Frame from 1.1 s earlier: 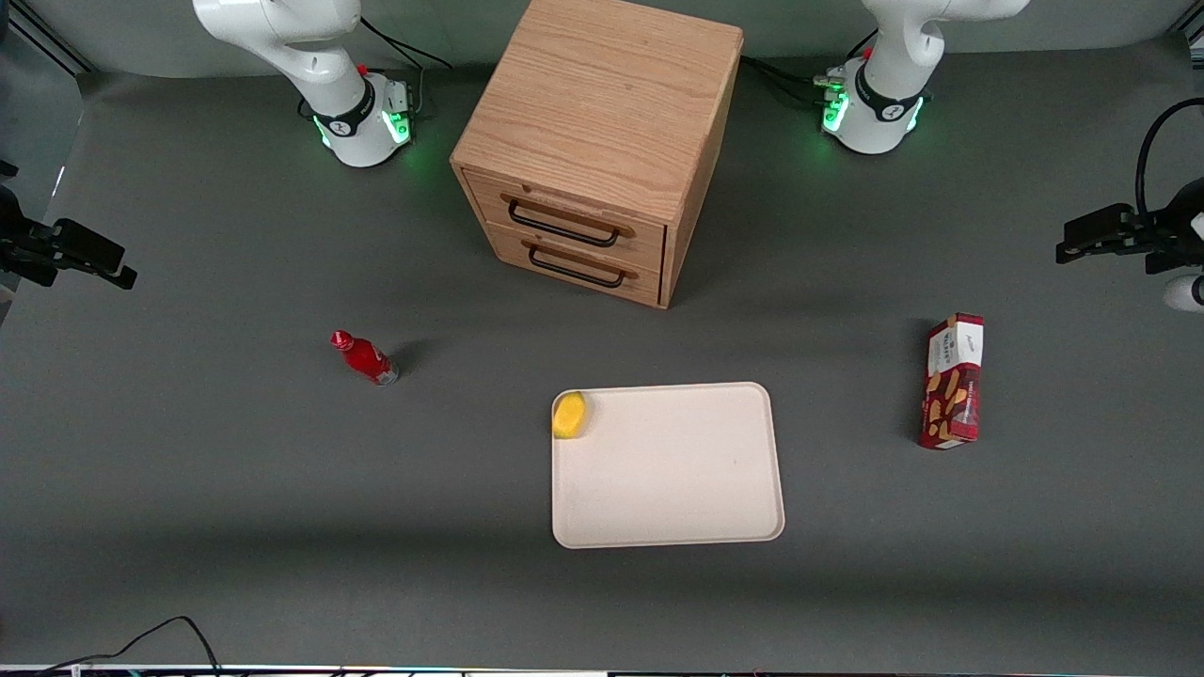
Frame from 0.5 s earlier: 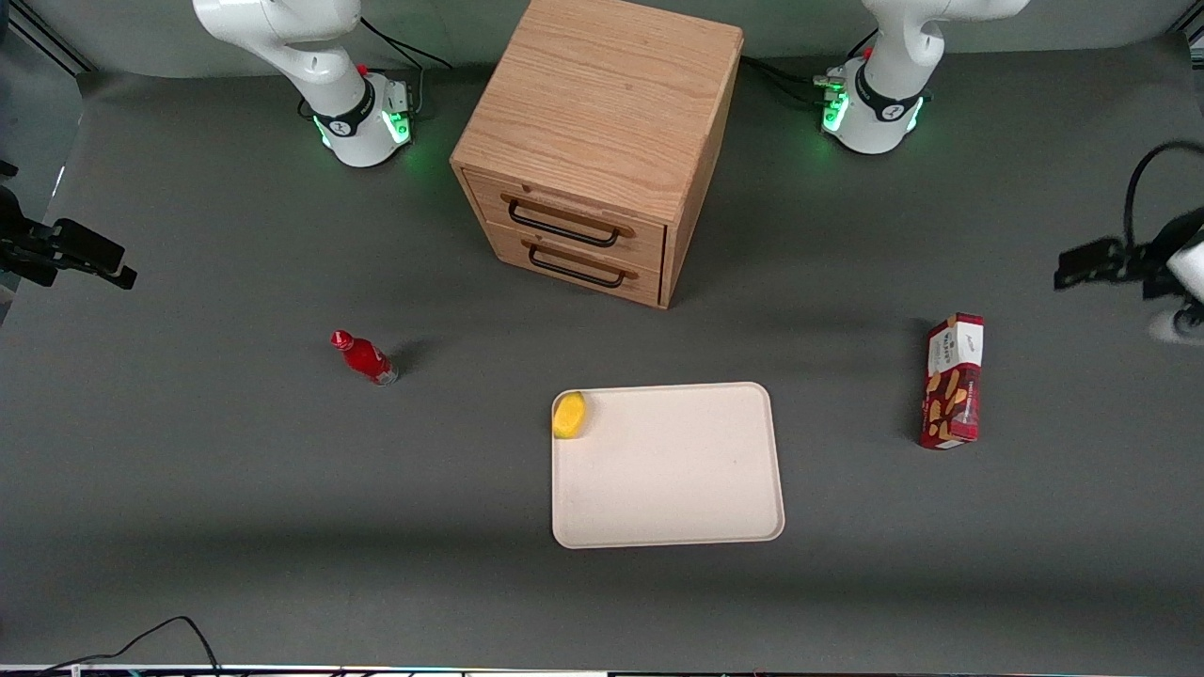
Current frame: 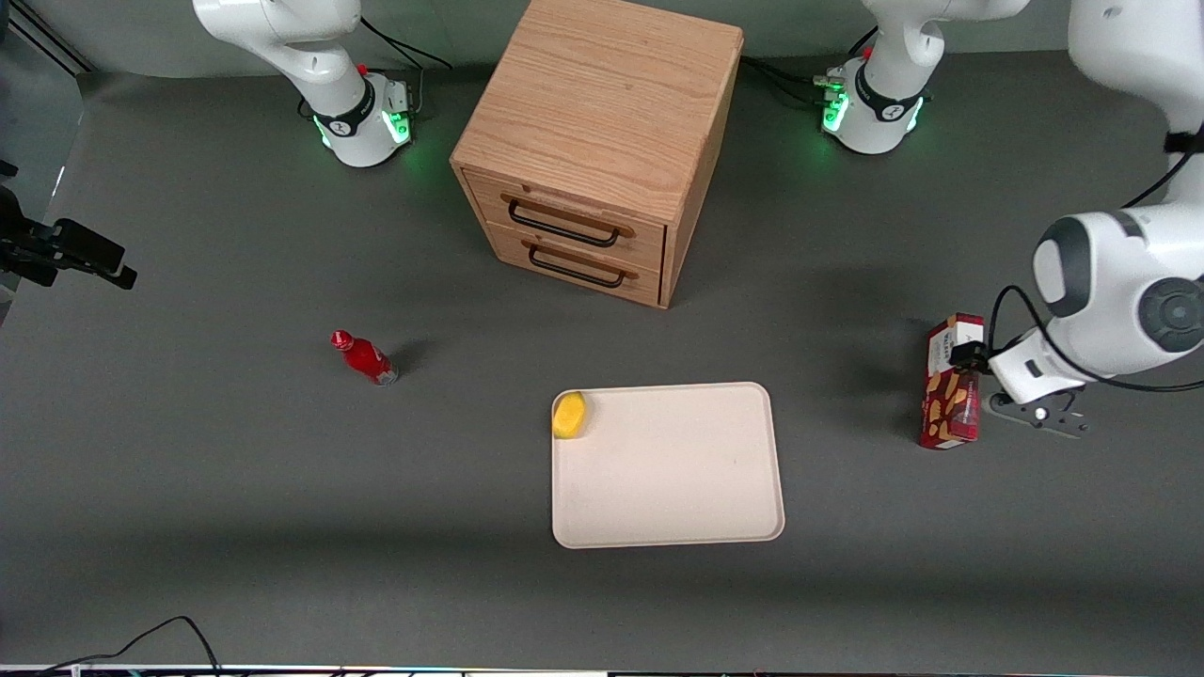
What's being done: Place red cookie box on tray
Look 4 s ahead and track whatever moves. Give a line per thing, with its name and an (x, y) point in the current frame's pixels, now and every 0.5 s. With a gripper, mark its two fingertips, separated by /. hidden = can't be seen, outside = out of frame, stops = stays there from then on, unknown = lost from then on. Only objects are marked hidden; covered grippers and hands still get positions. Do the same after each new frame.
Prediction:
red cookie box: (952, 382) (952, 382) (950, 367) (930, 341) (776, 414) (762, 448) stops
gripper: (960, 368)/(1019, 384) (937, 381)/(970, 390) (965, 381)/(973, 382) (915, 342)/(925, 341) (768, 424)/(776, 422) (755, 453)/(768, 452) (774, 438)/(833, 432) (989, 305)/(1069, 309) unknown

